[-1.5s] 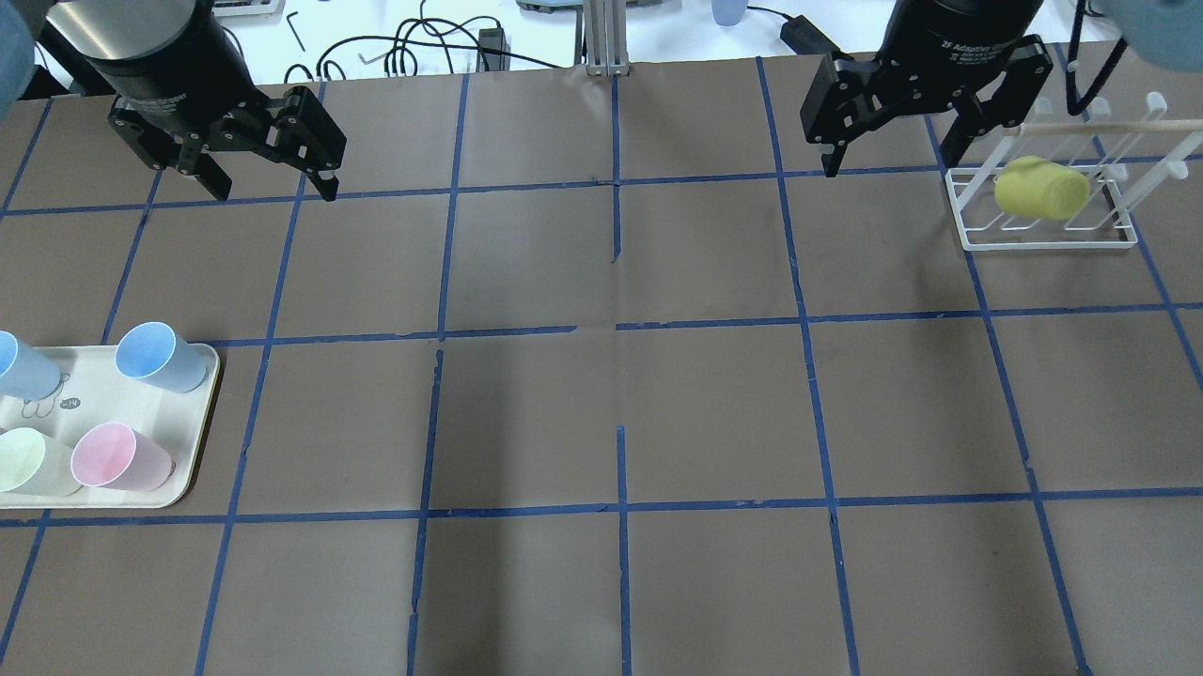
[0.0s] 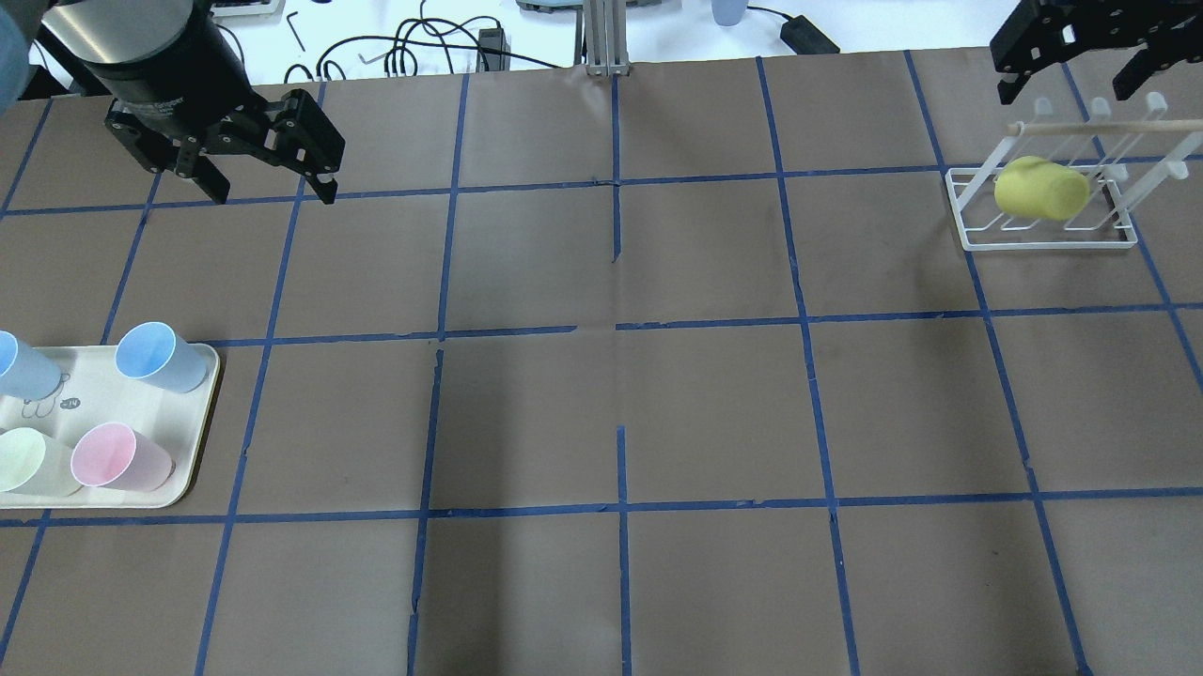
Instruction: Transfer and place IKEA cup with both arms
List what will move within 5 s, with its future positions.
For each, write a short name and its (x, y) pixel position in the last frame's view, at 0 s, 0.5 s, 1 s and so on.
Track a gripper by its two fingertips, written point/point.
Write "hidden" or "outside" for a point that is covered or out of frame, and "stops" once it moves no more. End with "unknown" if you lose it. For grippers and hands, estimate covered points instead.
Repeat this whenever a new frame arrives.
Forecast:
yellow cup: (1041, 190) (1041, 190) (1041, 190) (1041, 190) (1041, 190) (1043, 187) (1052, 177) (1077, 168) (1072, 189) (980, 228) (902, 208)
robot's left gripper: (230, 196)/(329, 196) (231, 196)/(329, 196) (231, 197)/(329, 196) (231, 196)/(329, 196) (231, 196)/(329, 196) (232, 197)/(330, 196) (231, 196)/(329, 196) (230, 196)/(329, 195) (243, 195)/(339, 189) (273, 204)/(353, 179) (321, 207)/(367, 151)
robot's right gripper: (1008, 94)/(1114, 91) (1058, 106)/(1151, 94) (1039, 167)/(1118, 156) (1025, 196)/(1099, 187) (1022, 201)/(1091, 192) (1029, 200)/(1078, 194) (1039, 189)/(1089, 182) (1069, 181)/(1125, 174) (1073, 201)/(1131, 197) (971, 233)/(1015, 250) (891, 191)/(915, 241)

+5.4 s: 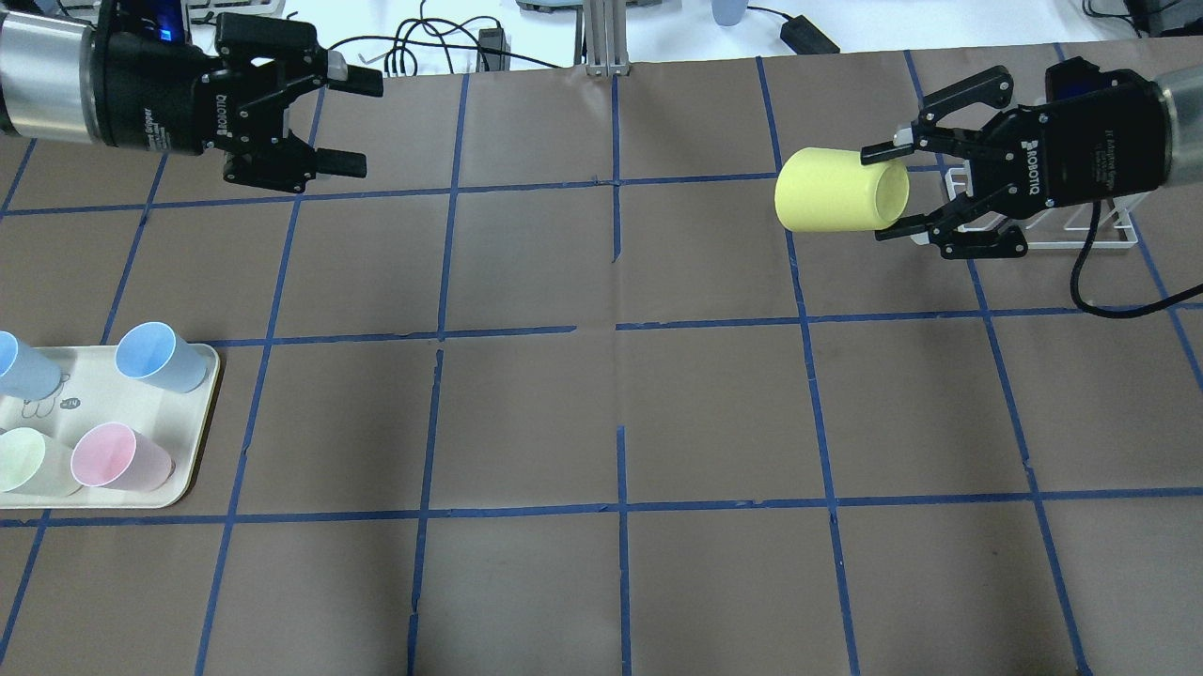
yellow cup: (840, 192) (775, 182) (705, 157) (673, 145) (665, 132) (658, 118) (657, 118) (653, 118) (649, 118) (637, 118) (562, 100)
robot's left gripper: (370, 165)/(387, 89) (465, 89)/(464, 12) (556, 116)/(554, 59) (588, 113)/(580, 57) (611, 124)/(602, 71) (627, 128)/(618, 79) (638, 119)/(634, 85) (643, 109)/(640, 92) (643, 99)/(642, 98) (637, 97)/(637, 95) (584, 69)/(585, 67)
robot's right gripper: (859, 161)/(872, 228) (793, 145)/(803, 224) (726, 110)/(733, 198) (695, 97)/(701, 189) (684, 72)/(691, 169) (683, 69)/(690, 166) (684, 67)/(691, 164) (685, 66)/(691, 162) (694, 43)/(703, 176) (698, 34)/(707, 176) (698, 52)/(713, 189)

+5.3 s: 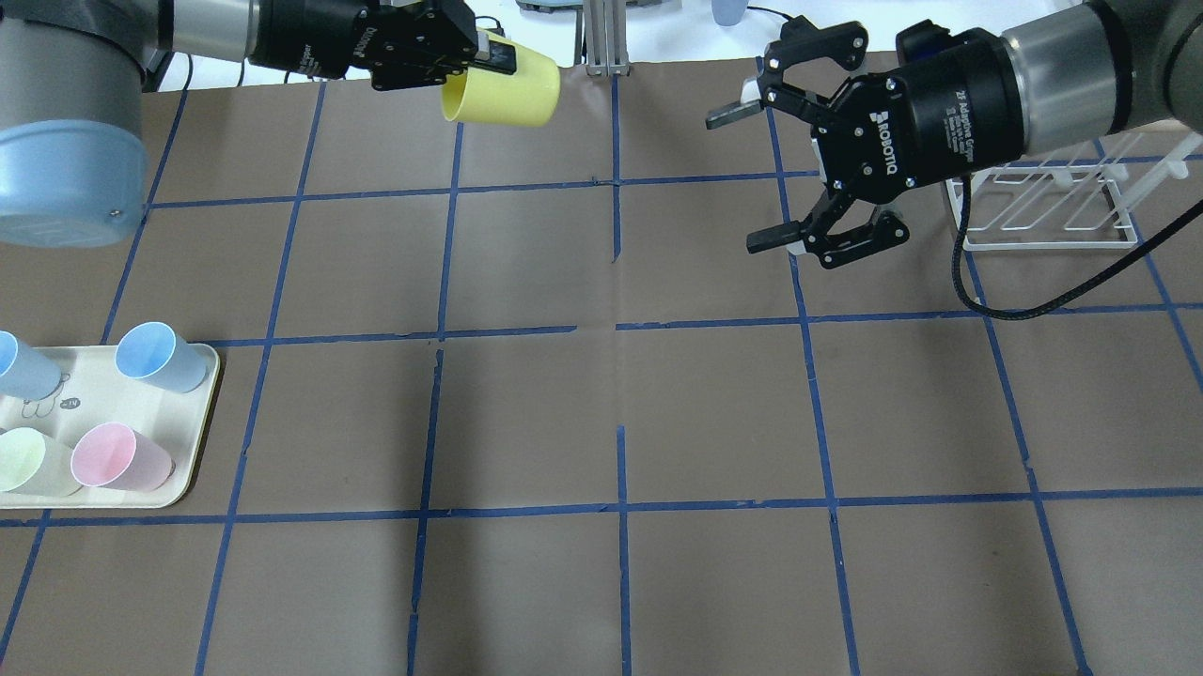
yellow cup: (500, 84) (305, 149) (121, 211) (33, 261) (29, 299) (53, 322) (72, 343) (94, 357) stops
robot's left gripper: (517, 64)/(518, 62) (332, 139)/(335, 138) (142, 212)/(144, 212) (22, 280)/(24, 281) (45, 307)/(47, 308) (73, 332)/(75, 333) (91, 350)/(94, 351) (77, 348)/(101, 355) (20, 312)/(62, 326) (110, 230)/(167, 237) (252, 184)/(334, 187)
robot's right gripper: (706, 123)/(742, 238) (797, 250)/(874, 308) (901, 266)/(999, 292) (919, 214)/(1020, 229) (883, 144)/(989, 154) (857, 166)/(963, 172) (861, 169)/(971, 175) (862, 168)/(973, 174) (861, 160)/(971, 165) stops

